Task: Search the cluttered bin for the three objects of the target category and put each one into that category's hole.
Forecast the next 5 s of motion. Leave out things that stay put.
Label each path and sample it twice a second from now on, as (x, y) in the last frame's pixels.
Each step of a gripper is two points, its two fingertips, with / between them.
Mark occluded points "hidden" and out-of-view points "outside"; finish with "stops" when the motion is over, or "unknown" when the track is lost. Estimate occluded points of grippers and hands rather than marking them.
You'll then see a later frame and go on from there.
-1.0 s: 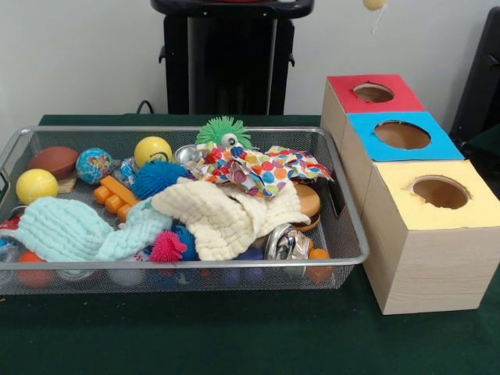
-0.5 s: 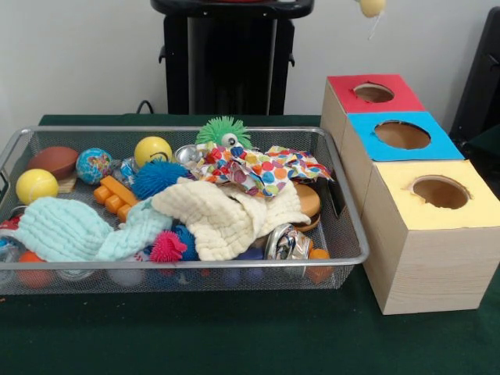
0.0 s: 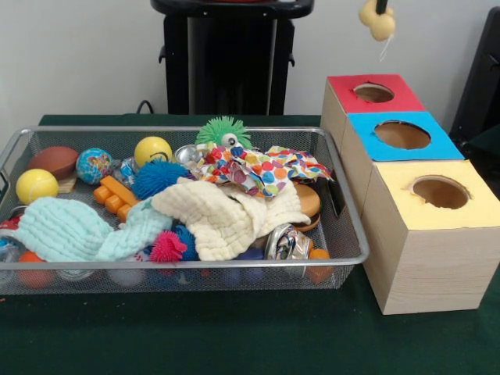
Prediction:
pale yellow soft toy with string: (377, 20) (376, 53) (370, 76) (371, 85) (373, 88) (371, 93) (366, 102) hidden hidden hidden hidden
three-hole sorting box with red, blue and yellow tops: (411, 193) (411, 193) (411, 193) (411, 193) (411, 193) (411, 193) (411, 192) (411, 191) (409, 191) (412, 183) (410, 187)
gripper: (374, 14)/(374, 14) (372, 49)/(372, 49) (366, 76)/(366, 76) (372, 83)/(372, 83) (373, 85)/(373, 85) (373, 94)/(373, 94) (361, 106)/(361, 106) (364, 114)/(362, 113) (366, 114)/(361, 112) (367, 109)/(362, 107) (373, 78)/(369, 77)

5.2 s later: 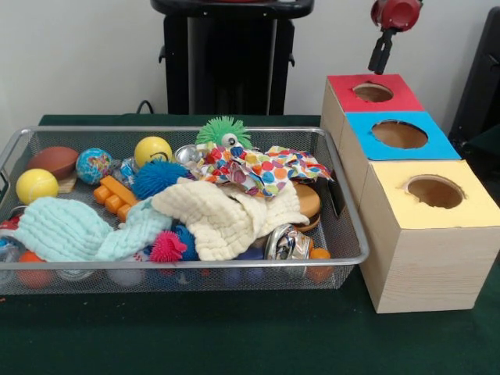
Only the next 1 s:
gripper: (375, 73)/(370, 71) (370, 69)/(364, 65) (359, 59)/(359, 59)

